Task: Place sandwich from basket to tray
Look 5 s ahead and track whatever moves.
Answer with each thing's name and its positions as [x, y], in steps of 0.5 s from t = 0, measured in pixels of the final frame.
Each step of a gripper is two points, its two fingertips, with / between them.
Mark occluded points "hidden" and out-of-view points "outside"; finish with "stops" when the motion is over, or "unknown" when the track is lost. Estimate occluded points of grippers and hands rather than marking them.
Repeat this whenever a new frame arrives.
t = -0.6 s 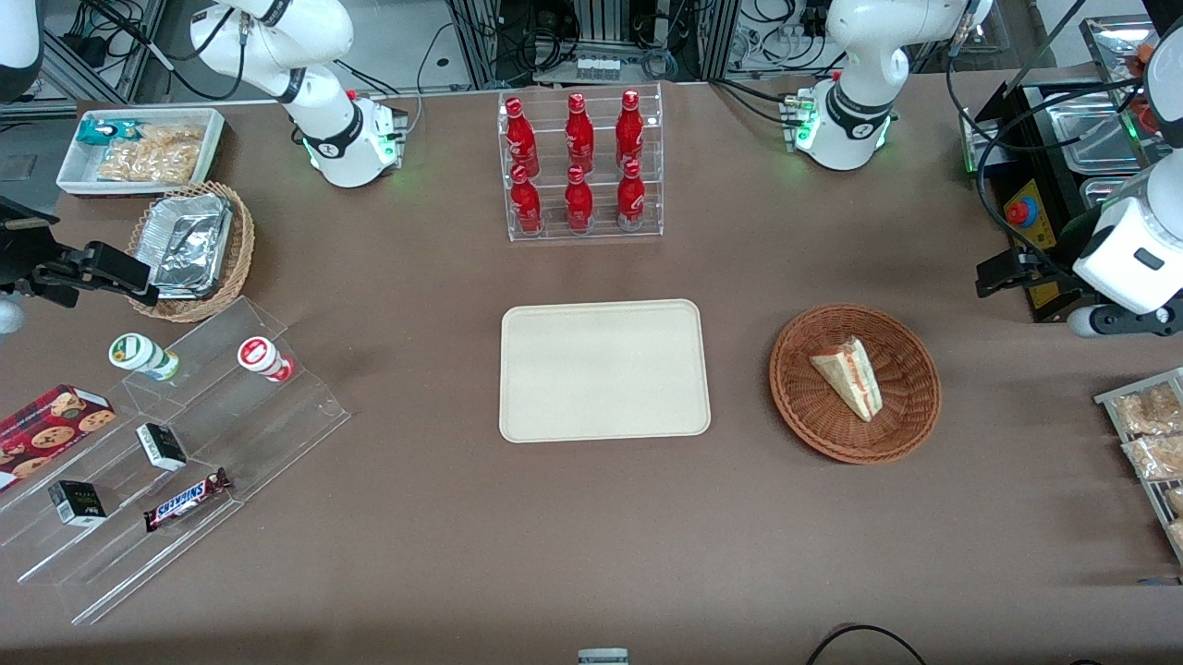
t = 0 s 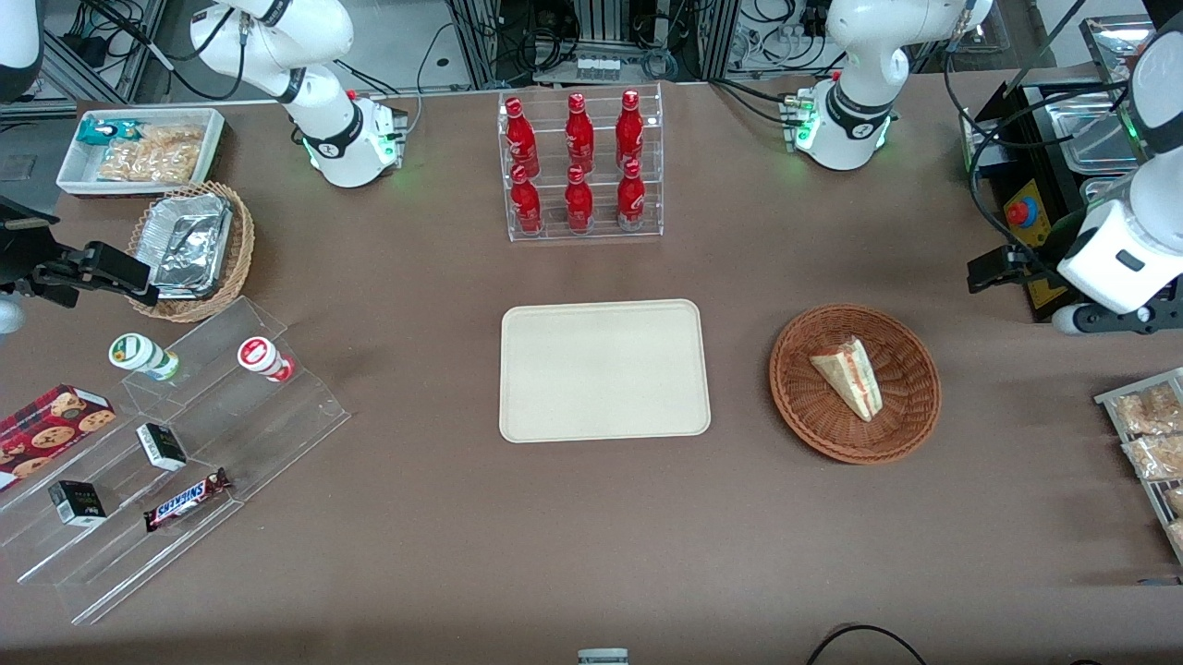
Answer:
wrapped triangular sandwich: [848, 377] [848, 377] [848, 377] [849, 379] [850, 381] [850, 384] [849, 384] [853, 389] [837, 393] [762, 382] [676, 372]
gripper: [974, 286]/[1047, 281] [927, 325]/[990, 317] [866, 341]/[914, 313] [845, 350]/[886, 321] [835, 362]/[874, 333] [828, 372]/[865, 344] [831, 368]/[855, 350] [841, 367]/[848, 362] [845, 372]/[852, 369] [754, 347]/[762, 347] [676, 332]/[684, 333]

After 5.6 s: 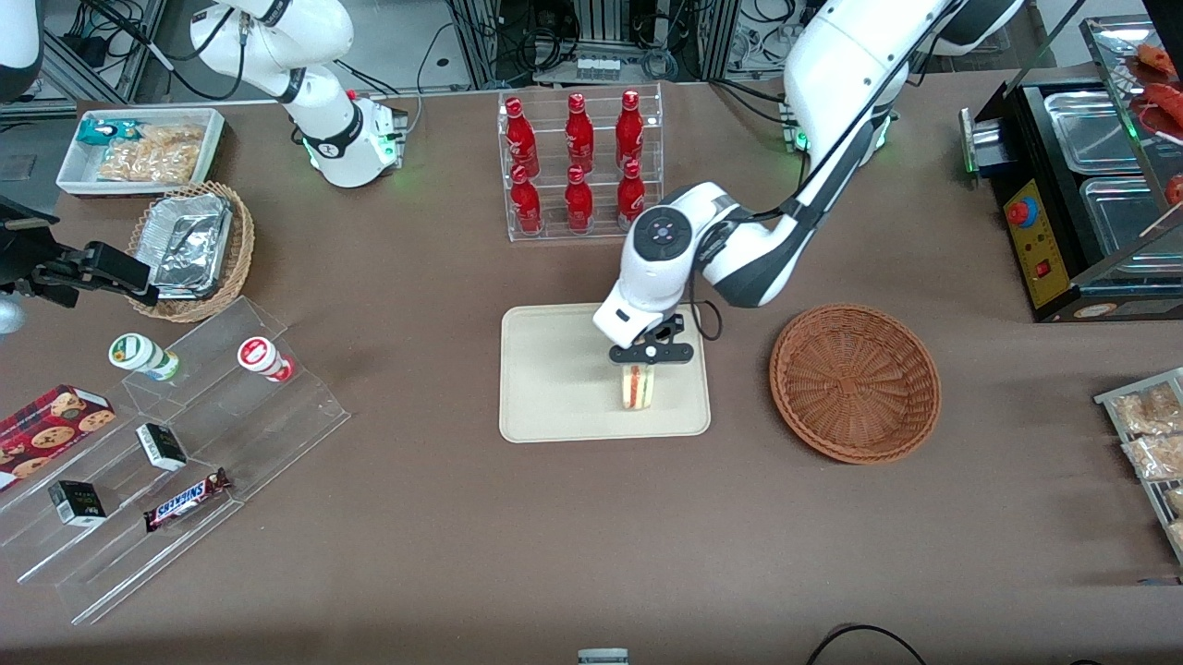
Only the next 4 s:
wrapped triangular sandwich: [636, 379] [625, 377] [614, 375] stops
gripper: [634, 344]/[642, 344] [616, 340]/[624, 340] [603, 347]/[612, 346] [593, 352]/[617, 351] [584, 365]/[633, 361] [605, 360]/[660, 351] [720, 344]/[784, 328] [881, 294]/[954, 288] [968, 239]/[1046, 240]

